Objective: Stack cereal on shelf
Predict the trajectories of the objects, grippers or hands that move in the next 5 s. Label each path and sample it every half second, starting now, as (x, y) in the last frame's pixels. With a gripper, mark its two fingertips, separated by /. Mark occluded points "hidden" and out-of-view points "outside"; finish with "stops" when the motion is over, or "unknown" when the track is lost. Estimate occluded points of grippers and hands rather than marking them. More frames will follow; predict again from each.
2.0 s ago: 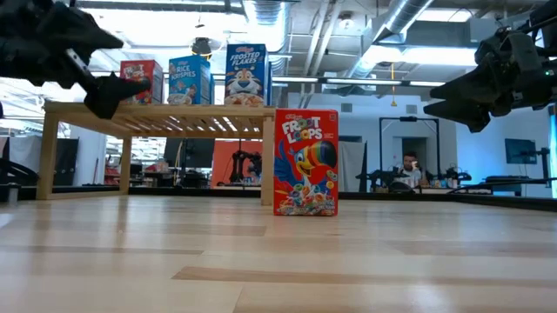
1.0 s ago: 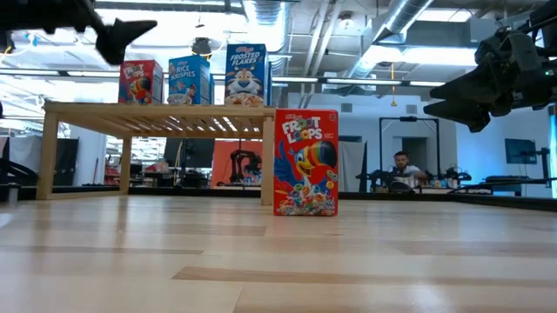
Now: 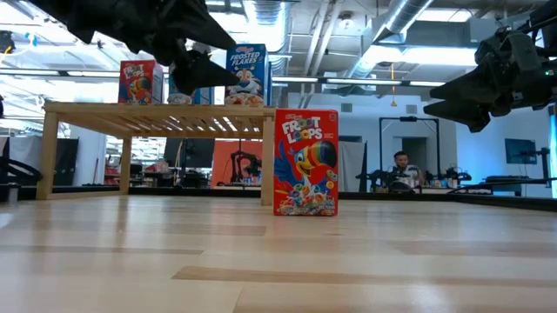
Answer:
red Froot Loops box: (305, 163) (305, 163) (305, 163) (305, 163) (306, 162) (306, 161) (288, 100) (203, 43) (163, 39) (140, 37) (129, 35)
robot's left gripper: (241, 77)/(237, 44) (266, 97)/(267, 68) (291, 115)/(299, 92) (288, 126)/(298, 109) (290, 123)/(296, 112) (291, 121)/(295, 110) (274, 71)/(274, 51) (196, 18)/outside (140, 10)/outside (118, 9)/outside outside
robot's right gripper: (429, 98)/(423, 114) (429, 98)/(423, 114) (429, 98)/(423, 114) (429, 101)/(423, 116) (428, 112)/(423, 127) stops

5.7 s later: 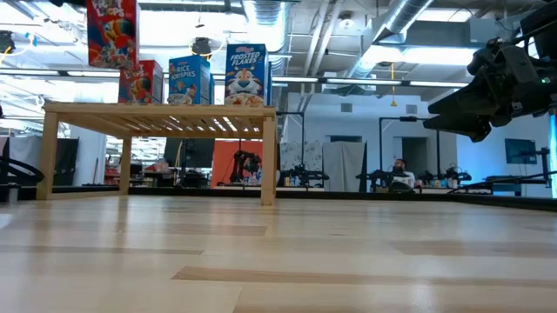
red Froot Loops box: (113, 31) (117, 34) (115, 40) (114, 46) (125, 45) (121, 58) (119, 65) (117, 67) (113, 70) stops
robot's left gripper: (107, 7)/outside (111, 10)/(108, 3) (108, 16)/(107, 9) (107, 26)/(106, 21) (119, 21)/(119, 16) (110, 35)/(110, 31) (116, 36)/(118, 33) (110, 45)/(113, 41) (106, 40)/(114, 35) (109, 26)/(118, 17) (88, 34)/(96, 17)

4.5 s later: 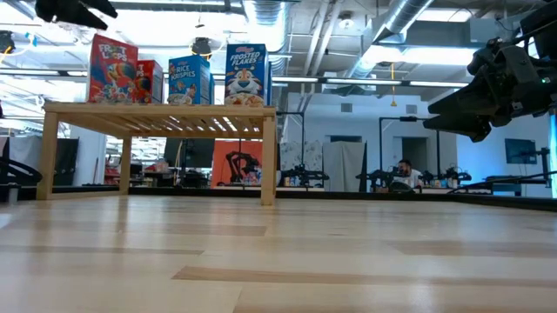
red Froot Loops box: (113, 70) (113, 70) (113, 70) (113, 71) (114, 71) (114, 71) (118, 72) (122, 72) stops
robot's left gripper: (109, 26)/(118, 17) (88, 34)/(96, 17) (93, 46)/(104, 35) (94, 53)/(110, 46) (107, 46)/(126, 38) (108, 32)/(126, 22) (91, 45)/(112, 36) (103, 46)/(126, 39) (116, 49)/(140, 44) (112, 37)/(136, 28) (130, 36)/(151, 20)

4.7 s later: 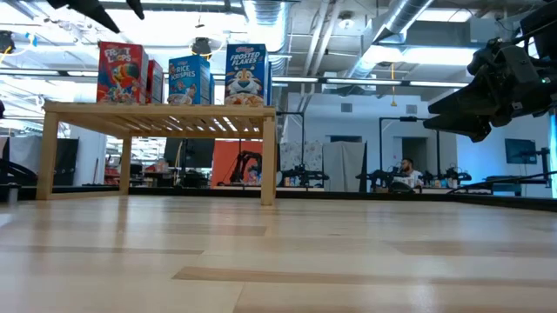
robot's left gripper: (122, 32)/(144, 20) (122, 45)/(144, 33) (115, 67)/(138, 61) (112, 74)/(136, 72) (108, 73)/(131, 73) (116, 64)/(138, 60) (135, 49)/(155, 29) (131, 68)/(155, 43) (116, 70)/(148, 21) (72, 7)/outside outside

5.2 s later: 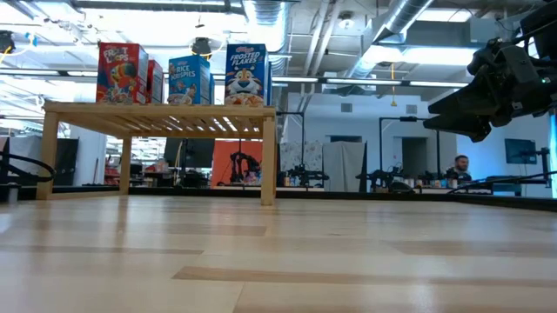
blue Rice Krispies box: hidden hidden hidden hidden (33, 54) (122, 45) (171, 57) (175, 68) (178, 71) stops
robot's left gripper: outside outside outside outside (57, 31)/(67, 16) (151, 19)/(151, 8) (185, 37)/(183, 33) (191, 52)/(189, 48) (192, 55)/(189, 50) (192, 56)/(189, 51) (198, 40)/(195, 33)

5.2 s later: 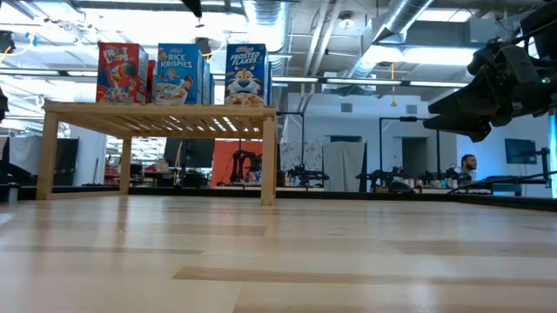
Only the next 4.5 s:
robot's left gripper: (198, 19)/(194, 5) outside (154, 4)/outside (135, 48)/(106, 22) (137, 75)/(108, 54) (149, 80)/(132, 70) stops

